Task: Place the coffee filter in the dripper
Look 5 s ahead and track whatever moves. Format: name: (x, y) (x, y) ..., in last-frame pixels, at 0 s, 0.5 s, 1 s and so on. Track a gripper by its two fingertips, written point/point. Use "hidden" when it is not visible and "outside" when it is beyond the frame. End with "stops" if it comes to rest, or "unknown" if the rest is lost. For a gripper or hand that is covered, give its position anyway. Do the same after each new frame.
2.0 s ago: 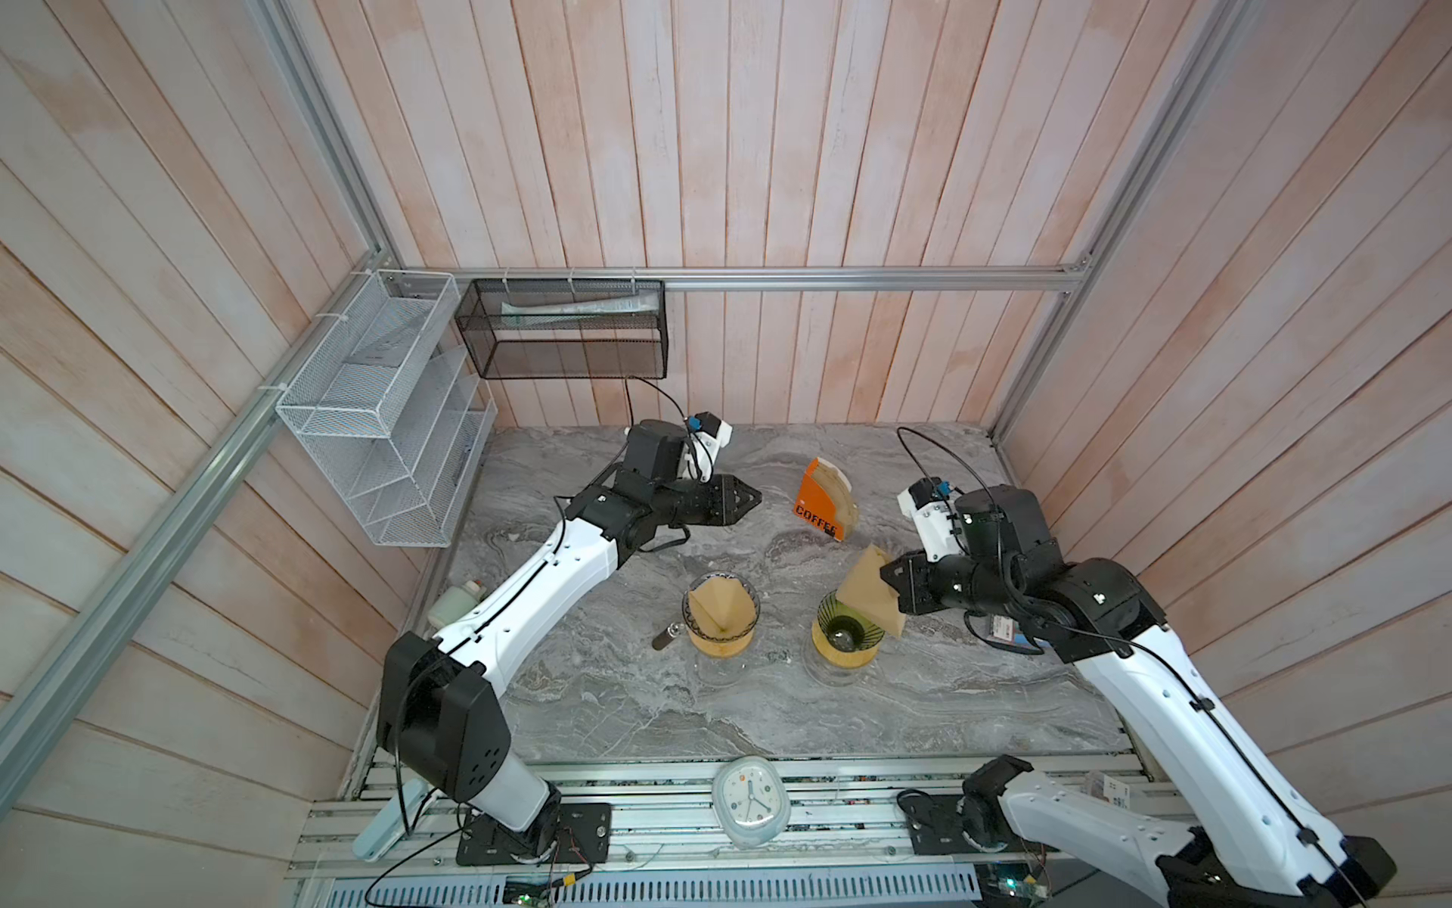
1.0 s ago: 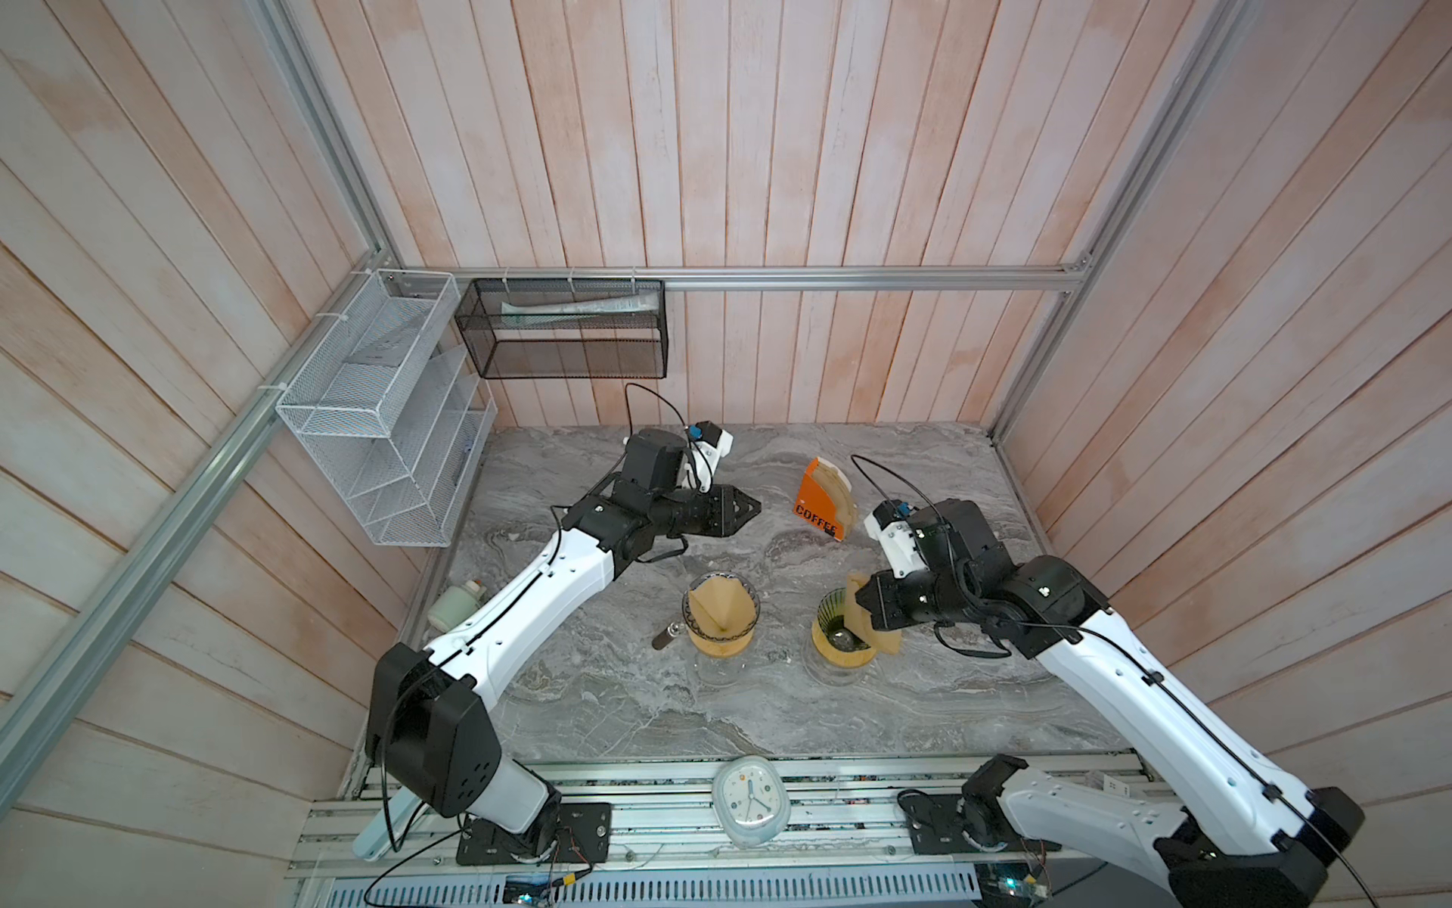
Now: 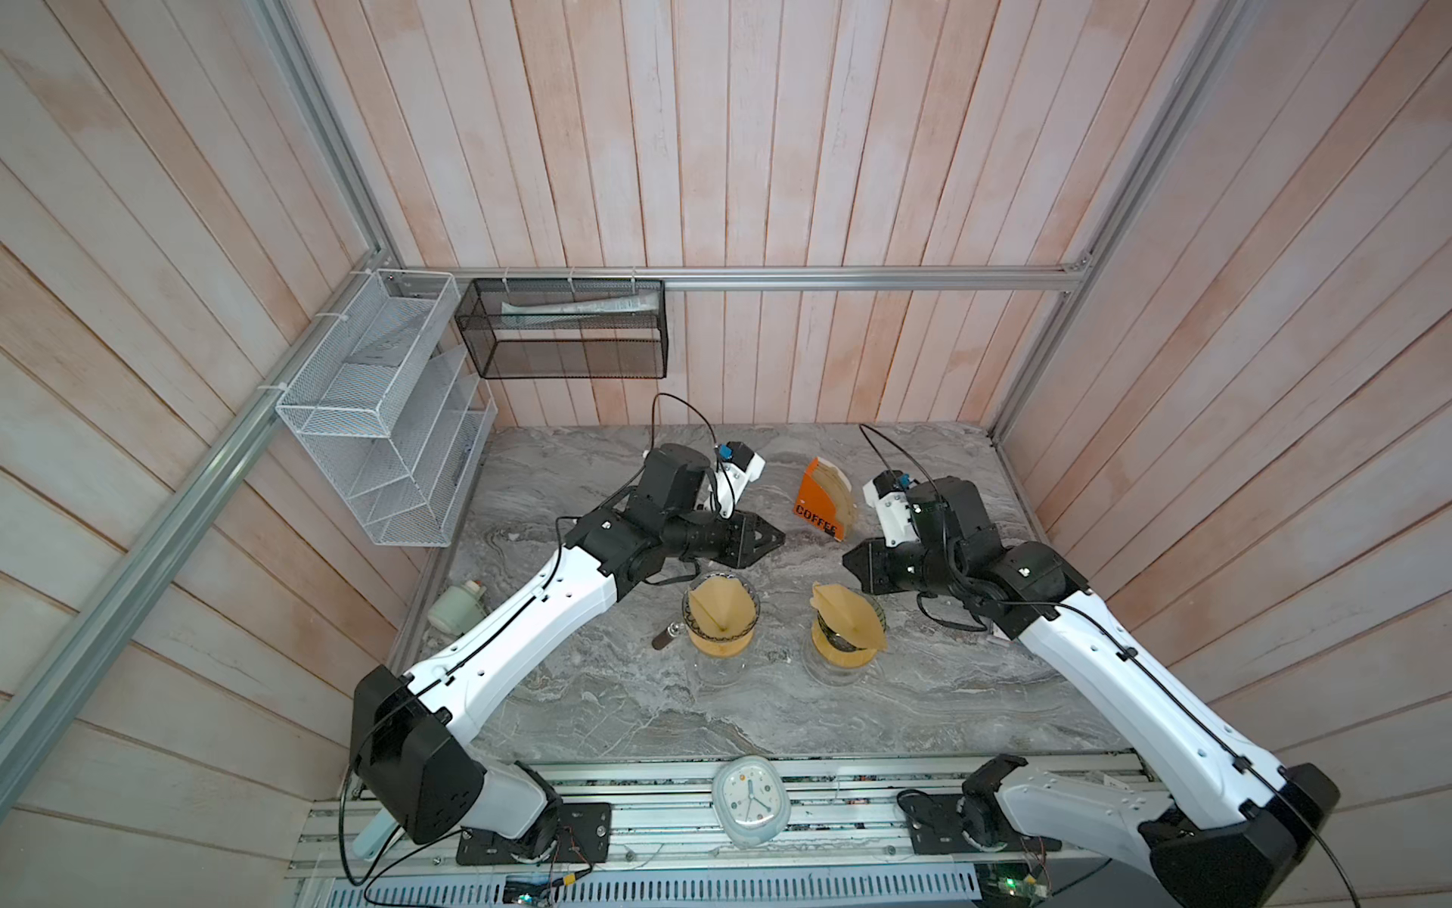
left gripper: (785, 540)/(785, 533) (822, 586)/(822, 579) (843, 607)/(843, 600) stops
right gripper: (842, 563)/(842, 556) (848, 578)/(848, 572) (852, 587)/(852, 583) (854, 592)/(854, 587) stops

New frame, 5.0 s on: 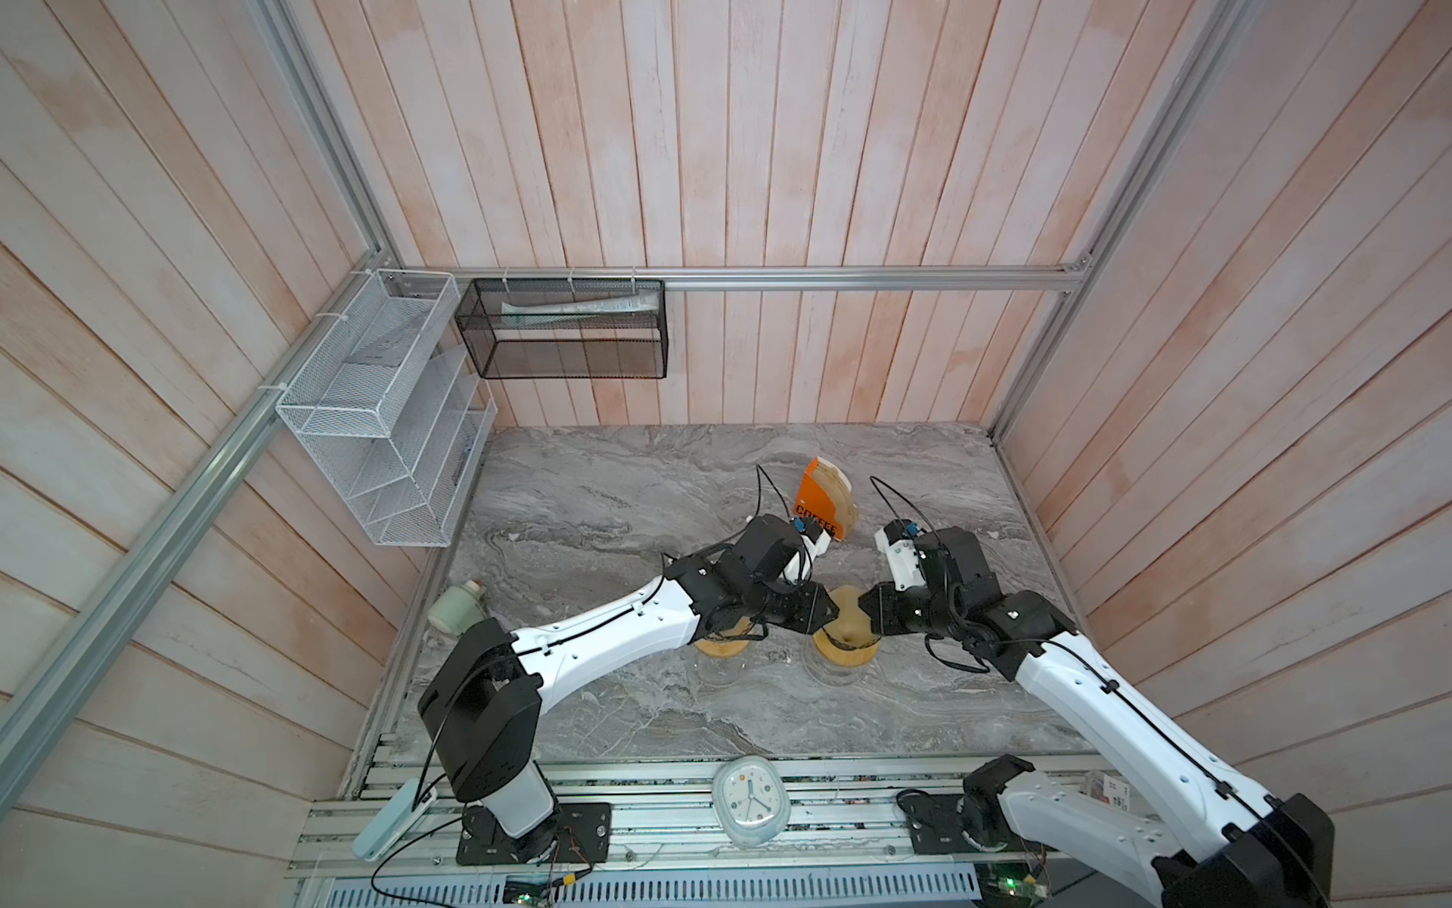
left gripper: (839, 613)/(839, 606) (839, 613)/(839, 606) (839, 613)/(839, 606) (839, 613)/(839, 606) (839, 613)/(839, 606) (839, 613)/(839, 606) (839, 613)/(839, 606) (839, 613)/(839, 606) (839, 602)/(839, 595) (799, 564)/(794, 559) (700, 499)/(680, 499)
right gripper: (858, 602)/(858, 597) (864, 595)/(864, 590) (880, 599)/(880, 595) (880, 608)/(880, 603) (880, 608)/(880, 604) (880, 608)/(880, 604) (880, 608)/(880, 603) (880, 603)/(880, 599) (880, 599)/(881, 594) (886, 578)/(892, 572) (900, 530)/(917, 526)

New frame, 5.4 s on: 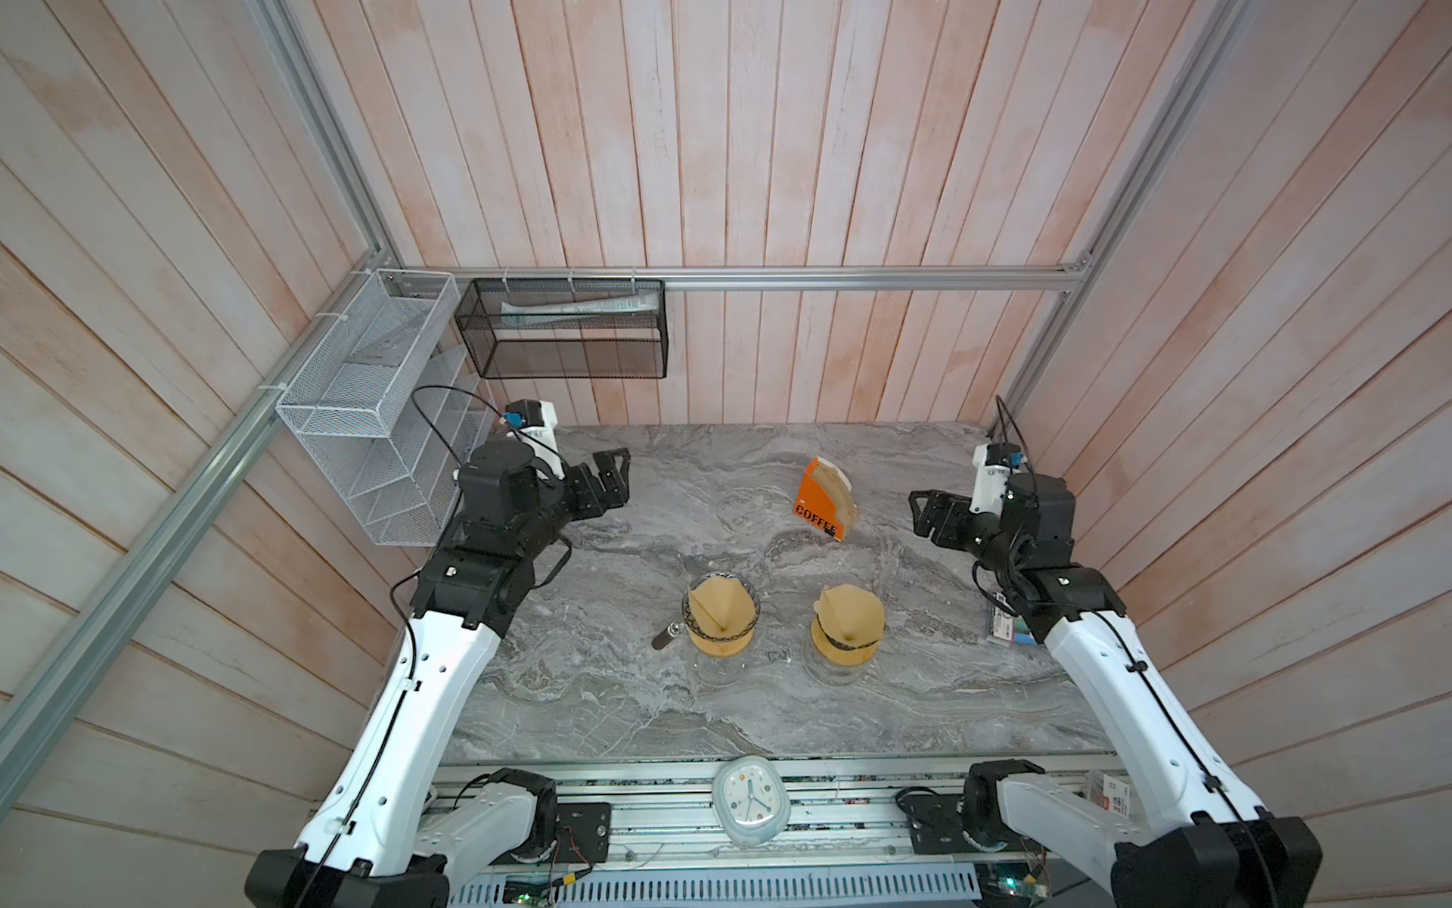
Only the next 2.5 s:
left gripper: (626, 452)/(597, 454) (554, 493)/(538, 493) (563, 534)/(550, 543) (575, 543)/(564, 558) stops
right gripper: (910, 495)/(935, 493) (948, 524)/(966, 529) (954, 544)/(970, 554) (955, 543)/(968, 559) (942, 544)/(953, 563) (937, 545)/(948, 565)

